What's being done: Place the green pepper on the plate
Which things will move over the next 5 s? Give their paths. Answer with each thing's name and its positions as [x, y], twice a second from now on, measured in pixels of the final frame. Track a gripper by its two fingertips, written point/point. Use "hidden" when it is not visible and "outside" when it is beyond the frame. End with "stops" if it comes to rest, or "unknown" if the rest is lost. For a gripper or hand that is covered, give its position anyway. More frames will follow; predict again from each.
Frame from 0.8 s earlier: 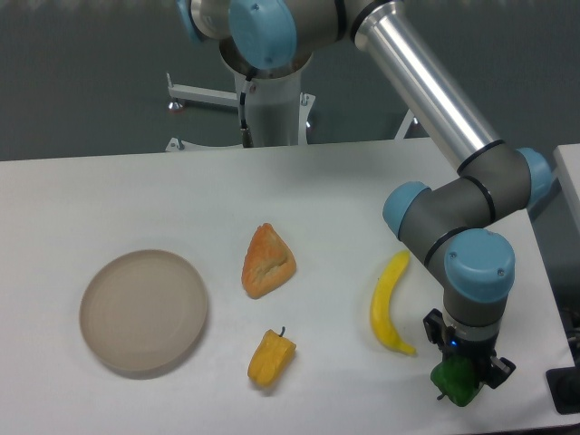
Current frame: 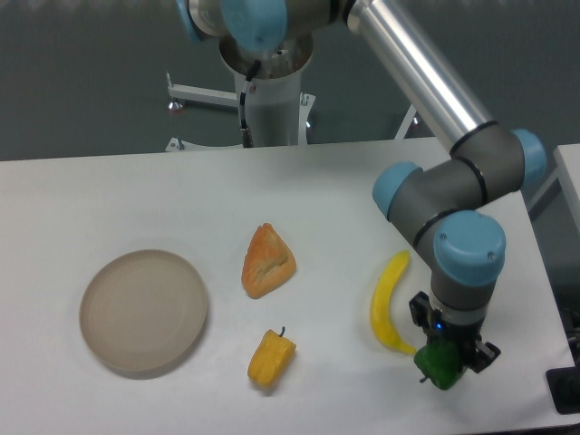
green pepper: [441, 363] [399, 324] [282, 310] [190, 304] [146, 303] [137, 303] stops
gripper: [456, 365]/[441, 353] [416, 323]/[402, 310] [304, 296]/[291, 285] [194, 298]/[180, 290] [148, 297]/[132, 291] [147, 295]/[132, 290] [146, 303]/[131, 297] [146, 304]/[130, 298] [153, 306]/[122, 294] [164, 304]/[118, 286] [235, 295]/[191, 271]

